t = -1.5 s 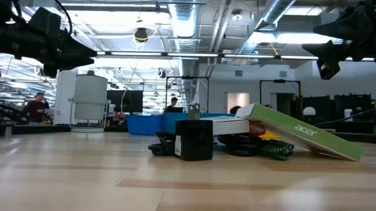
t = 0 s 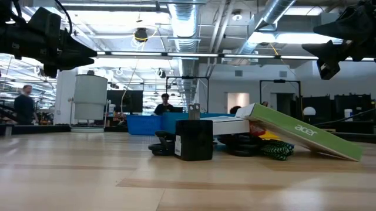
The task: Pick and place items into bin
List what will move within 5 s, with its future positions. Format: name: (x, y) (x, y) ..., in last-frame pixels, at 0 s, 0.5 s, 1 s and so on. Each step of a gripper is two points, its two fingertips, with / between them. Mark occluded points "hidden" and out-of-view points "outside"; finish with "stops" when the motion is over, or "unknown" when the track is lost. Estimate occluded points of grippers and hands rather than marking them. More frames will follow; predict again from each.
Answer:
robot's right gripper: (315, 33)/(304, 48) (315, 33)/(304, 48) (315, 32)/(304, 47) (303, 20)/(297, 35) outside/(288, 7) (289, 21)/(284, 30) (296, 52)/(291, 61) (329, 63)/(314, 80) outside/(375, 110) outside outside

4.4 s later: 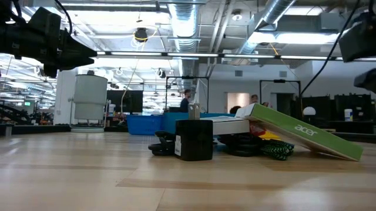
robot's right gripper: outside outside outside outside outside/(354, 118) (328, 117)/(306, 104) (294, 100)/(284, 92) (251, 6)/(250, 19) (273, 32)/(268, 45) (282, 57)/(268, 66) (280, 55)/(264, 69)

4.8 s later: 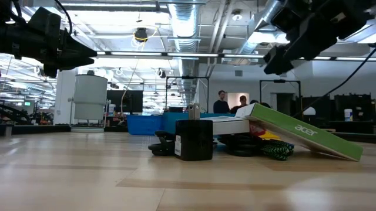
robot's right gripper: (284, 59)/(266, 73) (280, 67)/(265, 76) (278, 82)/(267, 88) (275, 86)/(263, 95) (262, 107)/(253, 112) (262, 100)/(253, 108) (269, 107)/(261, 114) (268, 106)/(261, 114) (264, 97)/(257, 106) (267, 102)/(261, 109) (269, 98)/(261, 105)

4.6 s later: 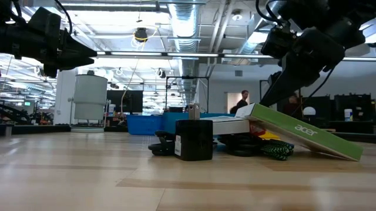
green Acer box: (298, 132) (298, 132) (298, 132) (298, 132) (298, 132) (298, 132) (298, 132) (298, 132) (300, 132) (318, 141) (318, 141)
robot's right gripper: (267, 102)/(260, 109) (269, 97)/(261, 105) (268, 102)/(261, 108) (263, 116)/(254, 118) (262, 113)/(251, 116) (262, 113)/(251, 116) (261, 113)/(251, 116) (262, 114)/(251, 116) (263, 125)/(250, 126) (256, 126)/(244, 128) (253, 126)/(246, 127)

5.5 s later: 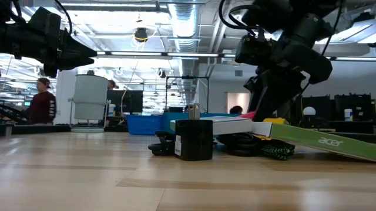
pink plug adapter: (252, 122) (260, 109) (261, 96) (263, 86) (266, 90) hidden hidden hidden hidden hidden hidden
robot's right gripper: (255, 122)/(249, 123) (265, 108)/(260, 108) (265, 95)/(266, 93) (264, 86)/(268, 84) (263, 89)/(268, 89) (263, 89)/(267, 89) (261, 88)/(266, 88) (262, 88)/(266, 90) (249, 61)/(246, 67) (252, 45)/(252, 52) (246, 36)/(252, 44)

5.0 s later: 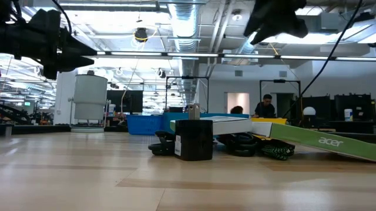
robot's left gripper: (95, 62)/(97, 55) (93, 64)/(96, 56) (97, 60)/(95, 48) (105, 70)/(104, 60) (130, 77)/(130, 67) (138, 80)/(138, 58) (137, 61)/(134, 19) (115, 42)/(106, 3) (143, 81)/(139, 41) (114, 132)/(106, 90) (158, 96)/(166, 77)
robot's right gripper: (246, 36)/(252, 44) (244, 25)/(250, 30) (261, 40)/(267, 41) (284, 37)/(290, 36) (291, 34)/(296, 33) (296, 32)/(301, 30) (304, 23)/(309, 22) (303, 23)/(307, 24) (303, 26)/(307, 26) (307, 28)/(310, 27) (308, 29)/(309, 27)

